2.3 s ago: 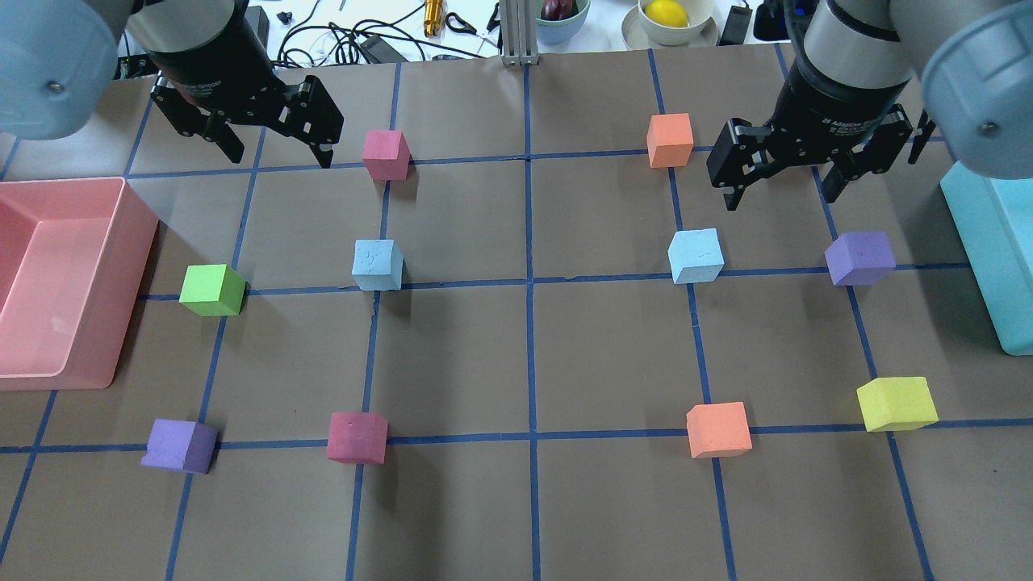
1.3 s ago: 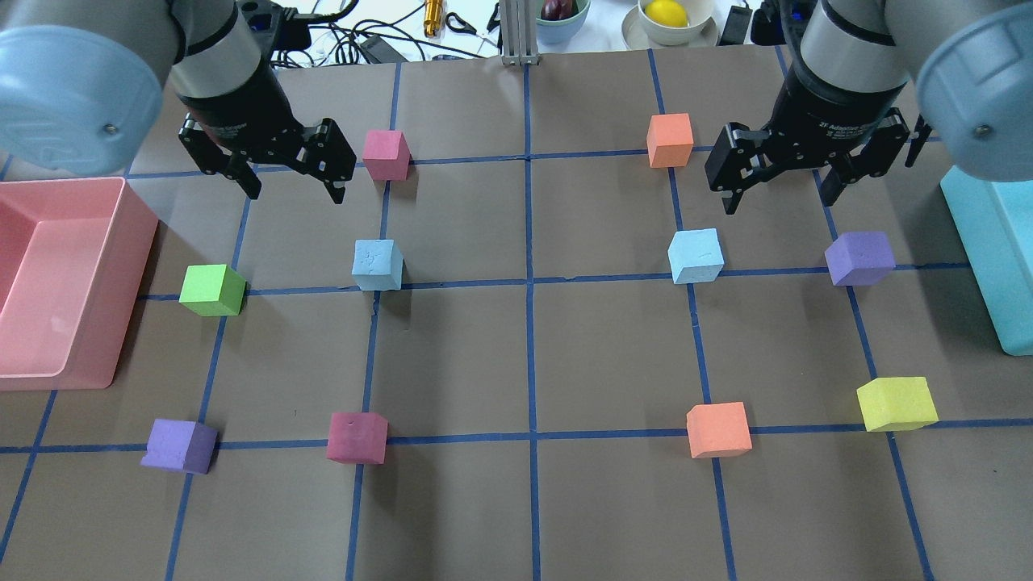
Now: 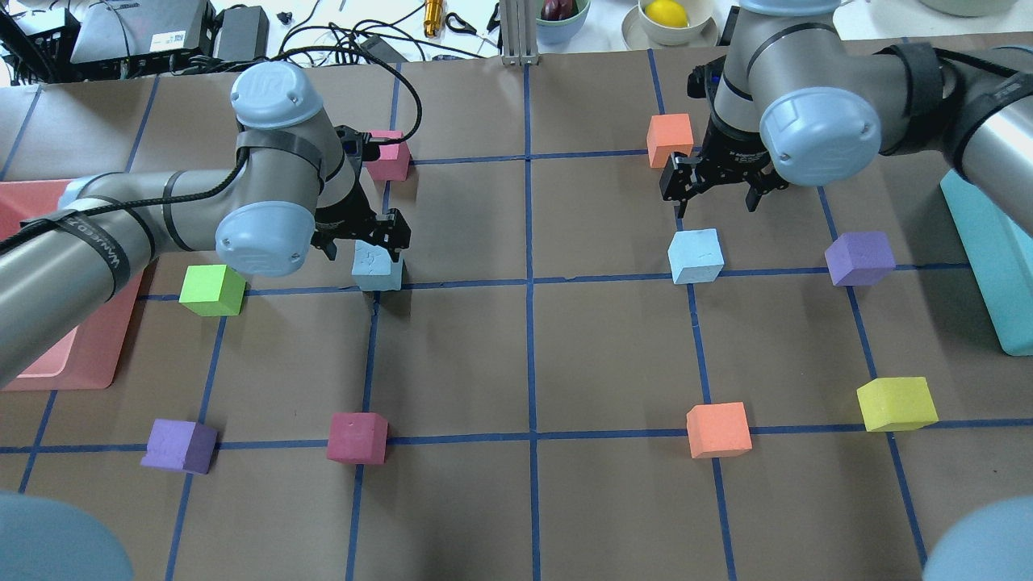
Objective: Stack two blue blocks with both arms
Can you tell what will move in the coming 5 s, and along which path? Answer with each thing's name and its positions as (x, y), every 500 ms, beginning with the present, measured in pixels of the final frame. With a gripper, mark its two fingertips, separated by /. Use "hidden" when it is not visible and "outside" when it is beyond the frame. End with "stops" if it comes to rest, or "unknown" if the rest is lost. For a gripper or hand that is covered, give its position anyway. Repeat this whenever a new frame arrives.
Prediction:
light blue block: (378, 265) (378, 265) (378, 264) (377, 260) (374, 242) (371, 224) (368, 205) (369, 188) (369, 170) (370, 164) (396, 161)
light blue block: (696, 255) (696, 255) (696, 253) (687, 247) (638, 216) (588, 186) (542, 158) (535, 163) (529, 167) stops
robot's left gripper: (346, 266)/(402, 267) (356, 271)/(408, 269) (368, 267)/(400, 266) (367, 263)/(399, 263) (364, 247)/(395, 247) (358, 216)/(390, 216) (357, 199)/(388, 198) (357, 179)/(389, 179) (358, 167)/(389, 167) (358, 165)/(389, 164) (371, 169)/(402, 169)
robot's right gripper: (678, 220)/(740, 215) (673, 236)/(731, 230) (674, 253)/(724, 248) (681, 237)/(715, 234) (619, 165)/(654, 166) (548, 149)/(579, 152) (527, 160)/(557, 163) (523, 165)/(552, 167) (517, 168)/(546, 170) (507, 158)/(555, 162) (535, 125)/(593, 131)

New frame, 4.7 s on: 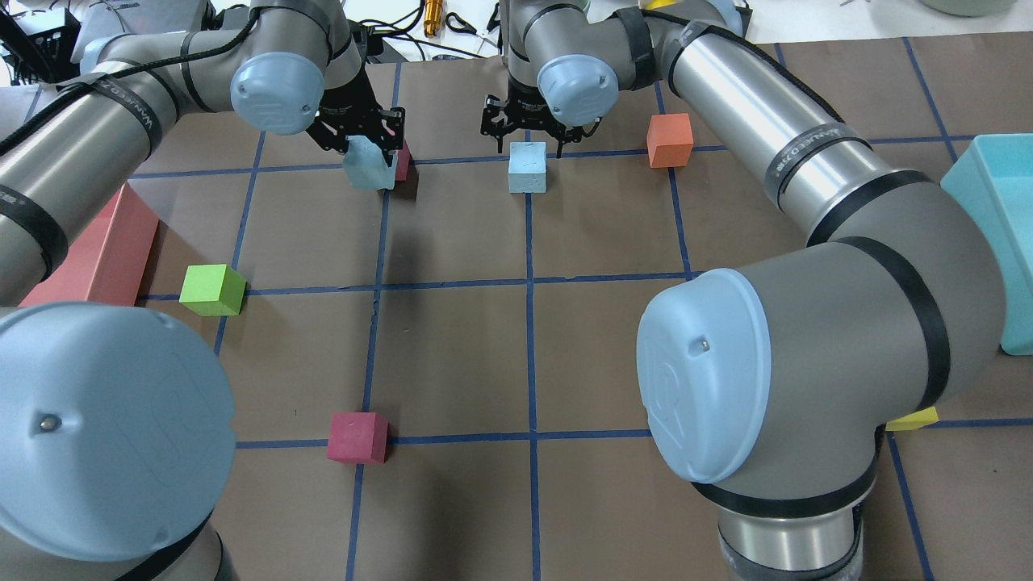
light blue block: (370, 163) (409, 160) (448, 155) (490, 146) (520, 141) stops
robot's left gripper: (358, 165)/(390, 165) (386, 171)/(417, 170) (438, 154)/(469, 151) (483, 147)/(514, 141) (507, 142)/(538, 137) (512, 146)/(541, 141) (512, 149)/(542, 145) (509, 148)/(539, 145) (510, 152)/(540, 148) (505, 149)/(552, 142) (472, 111)/(530, 103)
robot's right gripper: (507, 149)/(560, 153) (560, 116)/(622, 122) (648, 149)/(720, 151) (697, 207)/(777, 209) (701, 209)/(783, 212) (722, 233)/(807, 233) (729, 231)/(815, 229) (736, 227)/(823, 227) stops

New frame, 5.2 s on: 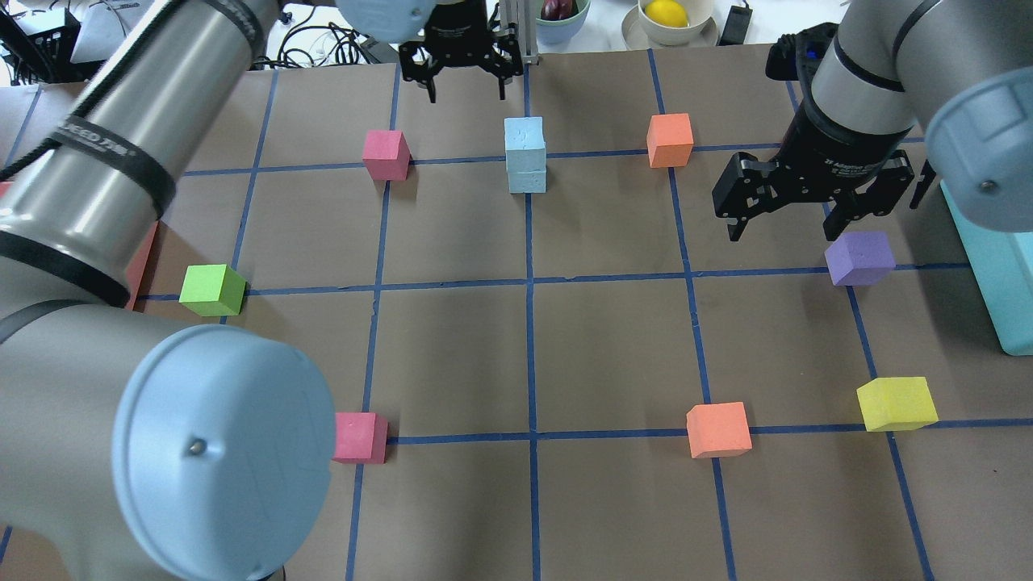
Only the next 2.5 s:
robot's left gripper: (420, 96)/(484, 94) (274, 76)/(349, 84) (220, 147)/(304, 157) (228, 190)/(312, 201) (220, 162)/(304, 167) (223, 151)/(307, 155)

